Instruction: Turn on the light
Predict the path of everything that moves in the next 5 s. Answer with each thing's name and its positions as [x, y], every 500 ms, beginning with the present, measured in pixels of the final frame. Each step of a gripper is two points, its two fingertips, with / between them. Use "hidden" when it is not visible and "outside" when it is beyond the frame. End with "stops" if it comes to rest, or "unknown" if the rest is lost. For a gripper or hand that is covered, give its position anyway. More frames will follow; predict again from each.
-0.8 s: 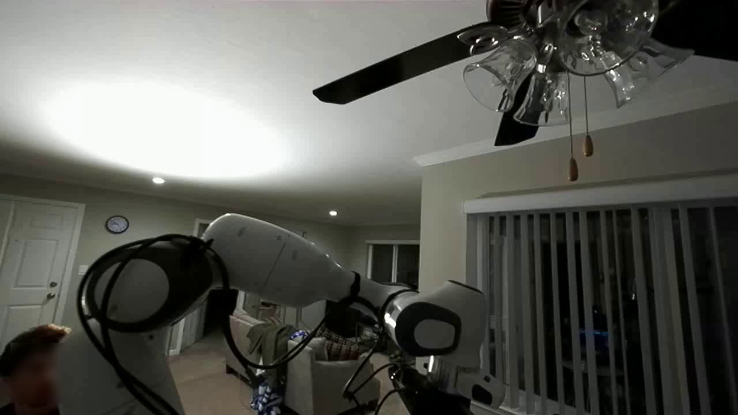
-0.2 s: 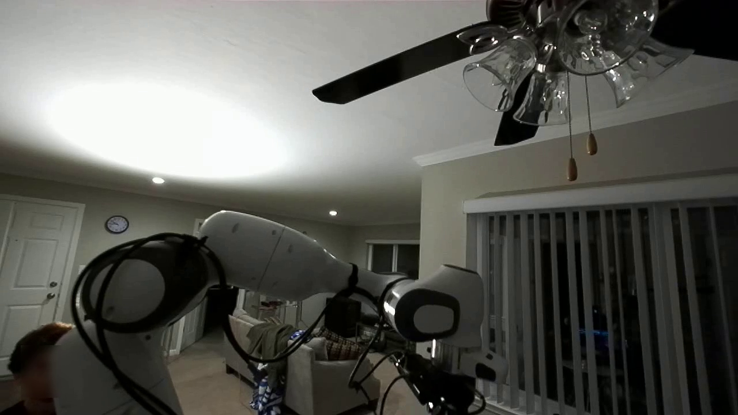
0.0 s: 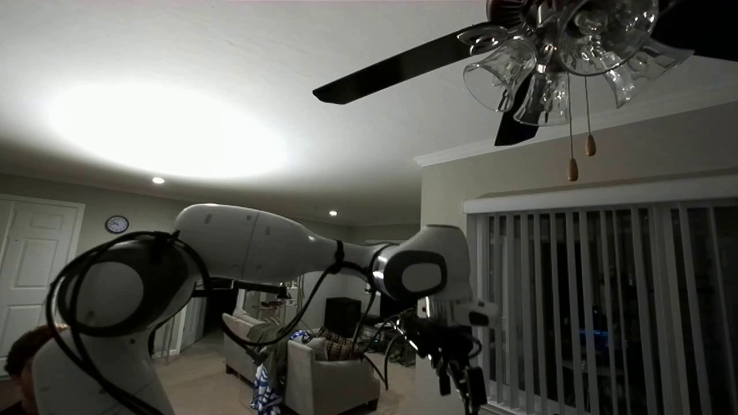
gripper: outside/[447, 395] [472, 297]/[448, 287] [481, 292]/[456, 283] [505, 218]/[482, 213] [557, 176]/[529, 176] [553, 174]/[526, 175] [568, 172]/[540, 174] [594, 163]/[567, 167] [601, 158]/[588, 160] [602, 152]/[602, 152] [605, 159]/[604, 159]

